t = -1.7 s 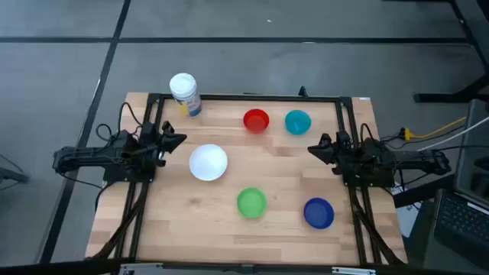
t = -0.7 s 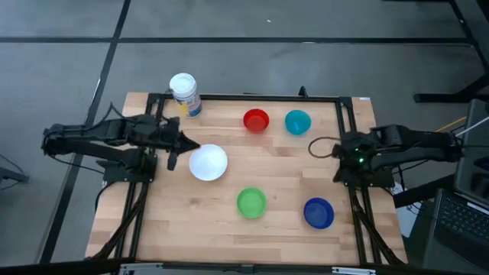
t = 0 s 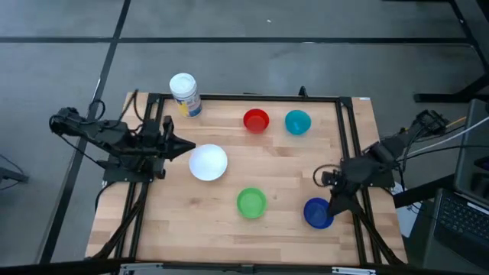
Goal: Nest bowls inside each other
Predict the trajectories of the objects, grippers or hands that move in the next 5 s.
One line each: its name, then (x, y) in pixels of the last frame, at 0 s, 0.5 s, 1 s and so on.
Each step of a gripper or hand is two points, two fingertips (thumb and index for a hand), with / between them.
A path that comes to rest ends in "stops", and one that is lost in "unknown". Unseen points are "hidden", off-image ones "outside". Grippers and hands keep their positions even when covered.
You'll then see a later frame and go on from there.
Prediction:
dark blue bowl: (319, 213) (319, 213) (319, 213) (319, 213) (319, 213) (319, 213) (319, 213) (318, 213) (314, 212) (296, 205) (266, 194)
robot's left gripper: (195, 145)/(195, 146) (193, 143)/(193, 144) (197, 149)/(197, 149) (194, 146)/(194, 147) (194, 146)/(194, 147) (194, 146)/(194, 147) (194, 146)/(194, 147) (193, 145)/(193, 146) (189, 138)/(189, 139) (172, 125)/(172, 125) (172, 131)/(172, 131)
robot's right gripper: (328, 218)/(327, 215) (321, 211)/(319, 206) (312, 204)/(310, 197) (313, 207)/(312, 203) (313, 208)/(312, 205) (309, 202)/(307, 195) (312, 204)/(311, 198) (313, 204)/(312, 198) (312, 201)/(312, 200) (293, 190)/(292, 190) (265, 178)/(265, 178)

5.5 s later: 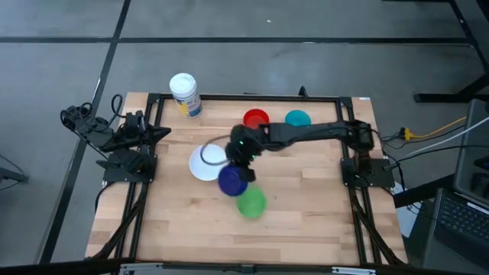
dark blue bowl: (233, 180) (221, 166) (215, 161) (213, 158) (213, 159) (212, 160) (210, 162) (206, 162) stops
robot's left gripper: (172, 130)/(172, 130) (172, 131)/(172, 131) (172, 130)/(172, 130) (172, 130)/(172, 130) (172, 131)/(172, 131) (172, 131)/(172, 131) (172, 131)/(172, 131) (174, 134)/(174, 134) (179, 139)/(179, 139) stops
robot's right gripper: (229, 166)/(229, 166) (217, 152)/(217, 152) (213, 144)/(213, 144) (212, 143)/(212, 143) (210, 145)/(210, 143) (207, 145)/(207, 142) (206, 153)/(206, 148) (228, 166)/(228, 162) (263, 158)/(262, 154) (293, 148)/(293, 143) (296, 138)/(298, 131)

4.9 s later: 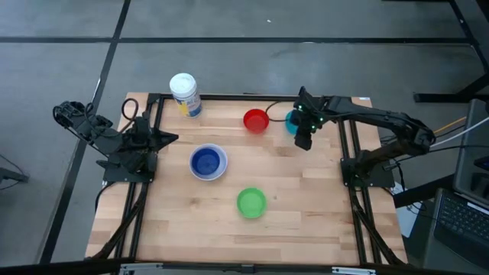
teal bowl: (298, 122) (298, 122) (298, 122) (298, 122) (294, 126) (281, 145) (269, 166) (263, 201) (250, 209) (243, 211) (238, 210)
robot's left gripper: (179, 137)/(179, 137) (180, 137)/(180, 137) (180, 136)/(180, 136) (180, 136)/(180, 137) (179, 135)/(179, 135) (179, 138)/(180, 140) (193, 157)/(193, 159) (203, 170)/(202, 171) (212, 178)/(209, 180) (212, 180)/(207, 184) (216, 187)/(210, 191)
robot's right gripper: (296, 138)/(297, 132) (292, 138)/(293, 132) (291, 135)/(293, 129) (292, 134)/(293, 130) (289, 135)/(289, 135) (281, 145)/(281, 145) (279, 169)/(279, 169) (279, 204)/(279, 204) (265, 212)/(265, 212) (258, 214)/(258, 214) (255, 211)/(255, 211)

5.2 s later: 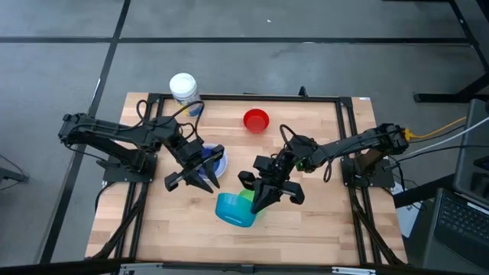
teal bowl: (236, 210) (233, 210) (230, 209) (229, 206) (229, 204) (221, 192) (209, 174) (196, 157) (202, 158) (206, 158) (209, 162)
black cart with laptop: (463, 206) (463, 206) (463, 206) (462, 203) (460, 199) (458, 194) (457, 188) (455, 182) (459, 182) (464, 182) (466, 182)
human hand: outside outside (429, 211)/(419, 218) (426, 219)/(416, 225) (421, 229)/(414, 233) (419, 230)/(412, 234) (419, 225)/(412, 229) (418, 220)/(412, 224) (430, 223)/(423, 227) (439, 224)/(432, 228) (443, 223)/(436, 226)
robot's left gripper: (219, 188)/(214, 192) (219, 188)/(213, 192) (219, 193)/(213, 196) (209, 200)/(208, 200) (208, 201)/(208, 201) (207, 204)/(207, 204) (213, 197)/(213, 197) (188, 167)/(188, 167) (198, 170)/(198, 170) (203, 168)/(203, 168) (203, 172)/(203, 172)
robot's right gripper: (252, 213)/(252, 213) (252, 213)/(252, 213) (245, 210)/(245, 210) (241, 207)/(241, 207) (239, 198)/(235, 197) (237, 193)/(233, 190) (236, 178)/(228, 175) (254, 176)/(247, 173) (267, 169)/(262, 165) (277, 164)/(272, 160) (278, 164)/(274, 160)

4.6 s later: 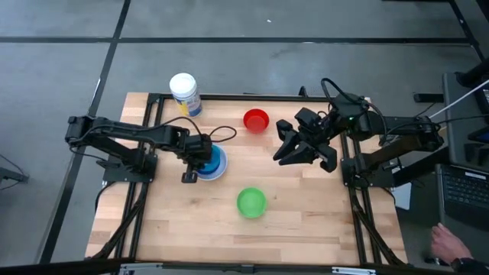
red bowl: (256, 121) (256, 121) (256, 121) (256, 121) (256, 121) (256, 121) (256, 121) (256, 121) (256, 120) (246, 123) (237, 135)
human hand: (440, 224)/(433, 228) (444, 222)/(437, 226) (446, 228)/(438, 232) (448, 233)/(439, 238) outside outside outside outside outside outside outside
robot's left gripper: (203, 168)/(203, 168) (205, 172)/(205, 172) (207, 166)/(207, 171) (199, 135)/(199, 139) (196, 135)/(195, 140) (194, 130)/(194, 135) (188, 125)/(187, 130) (187, 125)/(187, 130) (187, 126)/(187, 130) (185, 126)/(185, 129) (175, 128)/(175, 131)
robot's right gripper: (278, 164)/(273, 159) (278, 164)/(274, 160) (278, 165)/(273, 161) (275, 162)/(274, 157) (274, 141)/(274, 137) (264, 132)/(263, 125) (261, 134)/(261, 129) (258, 132)/(258, 127) (256, 137)/(256, 132) (256, 131)/(256, 131) (240, 141)/(240, 141)

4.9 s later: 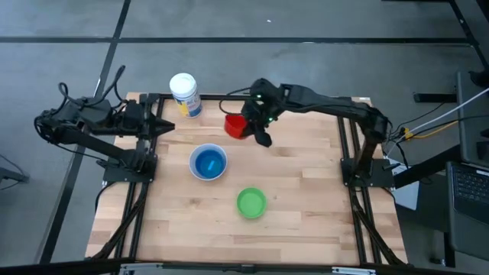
red bowl: (238, 126) (231, 170) (225, 186) (221, 191) (219, 190) (215, 189) (214, 170) (200, 159) (206, 161) stops
robot's left gripper: (176, 126)/(176, 128) (182, 141)/(180, 148) (191, 161)/(186, 168) (203, 168)/(195, 177) (205, 172)/(197, 180) (198, 185)/(197, 186) (199, 179)/(199, 179) (195, 170)/(195, 170) (206, 169)/(206, 169) (208, 172)/(208, 172) (207, 171)/(206, 173)
robot's right gripper: (241, 136)/(241, 136) (244, 172)/(244, 172) (241, 190)/(241, 190) (237, 195)/(237, 195) (236, 194)/(236, 194) (232, 192)/(232, 192) (229, 175)/(222, 171) (248, 174)/(237, 169) (261, 175)/(251, 170) (268, 174)/(258, 169) (268, 174)/(258, 170)

